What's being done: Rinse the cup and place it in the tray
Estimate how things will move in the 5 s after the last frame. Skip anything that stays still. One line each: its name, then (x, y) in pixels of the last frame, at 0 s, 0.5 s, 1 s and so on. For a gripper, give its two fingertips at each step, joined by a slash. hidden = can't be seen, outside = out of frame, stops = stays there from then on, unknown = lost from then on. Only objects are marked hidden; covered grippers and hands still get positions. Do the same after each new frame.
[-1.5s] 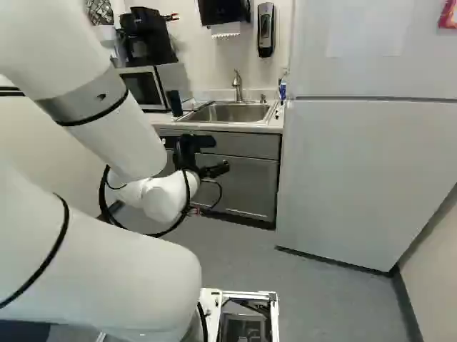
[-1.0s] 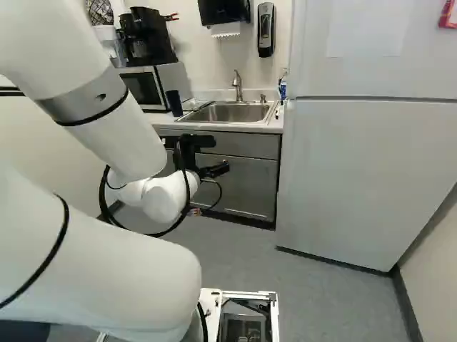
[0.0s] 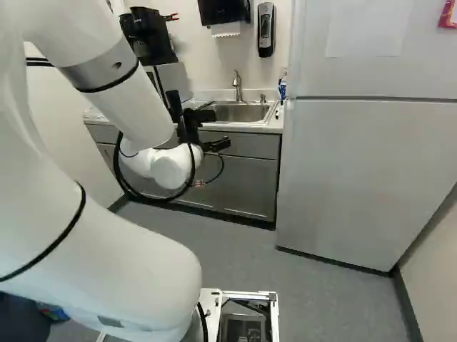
black robot gripper: (191, 141)/(226, 138) (190, 133)/(226, 131) (189, 125)/(226, 123) (187, 117)/(225, 116) (186, 110)/(223, 109) (184, 103)/(222, 103) (182, 97)/(220, 96) (180, 90)/(219, 90) (178, 84)/(217, 84) (177, 77)/(215, 78) (175, 70)/(214, 71)

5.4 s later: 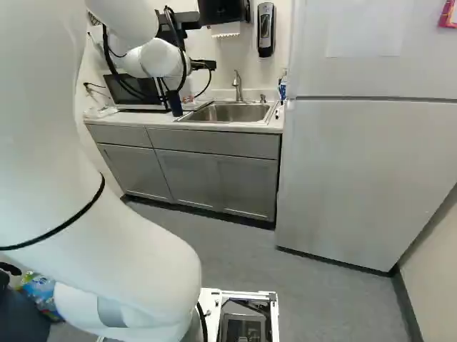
dark blue cup: (174, 103) (175, 103) (178, 104) (171, 107) (169, 110) (171, 112) (169, 115) (162, 119) stops
metal faucet handle: (237, 75) (238, 75) (241, 75) (239, 76) (243, 78) (252, 78) (257, 81) stops

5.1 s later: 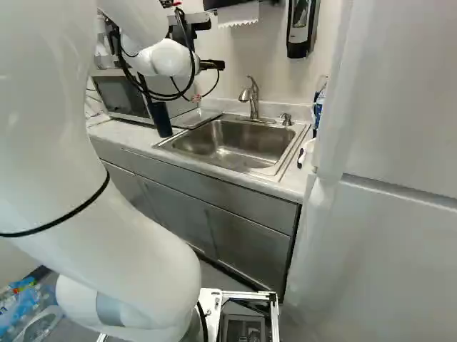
black robot gripper: (184, 64)/(223, 66) (195, 66)/(233, 68) (206, 71)/(242, 73) (211, 75)/(247, 77) (215, 77)/(250, 79) (218, 77)/(251, 79) (218, 75)/(251, 76) (218, 71)/(251, 73) (218, 70)/(251, 71) (214, 68)/(248, 69) (210, 63)/(245, 65)

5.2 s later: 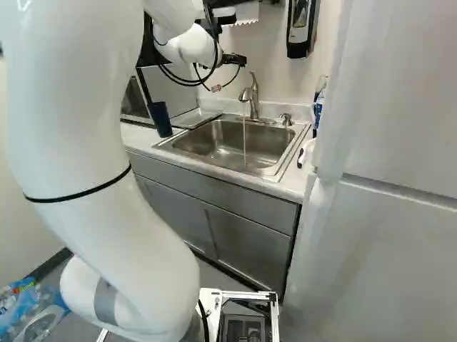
black robot gripper: (208, 61)/(244, 63) (211, 74)/(248, 73) (209, 90)/(249, 92) (206, 100)/(248, 105) (203, 103)/(245, 109) (196, 104)/(238, 110) (184, 105)/(225, 110) (173, 107)/(214, 110) (163, 109)/(203, 110) (153, 112)/(192, 110) (148, 114)/(186, 110)

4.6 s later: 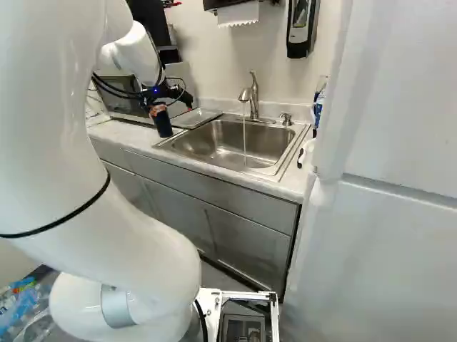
black robot gripper: (151, 113)/(190, 110) (147, 114)/(185, 110) (145, 115)/(181, 109) (144, 115)/(179, 109) (145, 116)/(179, 111) (145, 117)/(179, 111) (146, 118)/(179, 112) (147, 119)/(179, 113) (148, 121)/(179, 114) (151, 121)/(173, 116) (152, 120)/(170, 115)

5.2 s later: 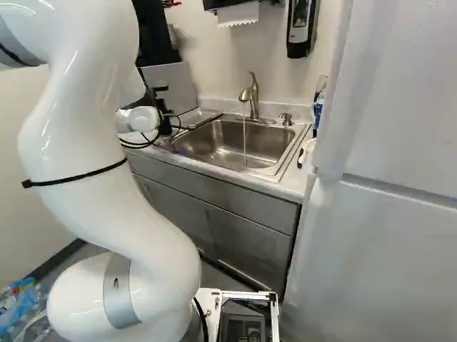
dark blue cup: (161, 118) (166, 109) (176, 104) (185, 102) (194, 101) (206, 106) (218, 113) (229, 121) (239, 128) stops
black robot gripper: (152, 119)/(170, 115) (156, 110)/(176, 106) (166, 105)/(186, 102) (175, 103)/(195, 100) (184, 100)/(204, 98) (196, 105)/(216, 103) (208, 112)/(228, 110) (219, 120)/(239, 118) (229, 126)/(249, 125) stops

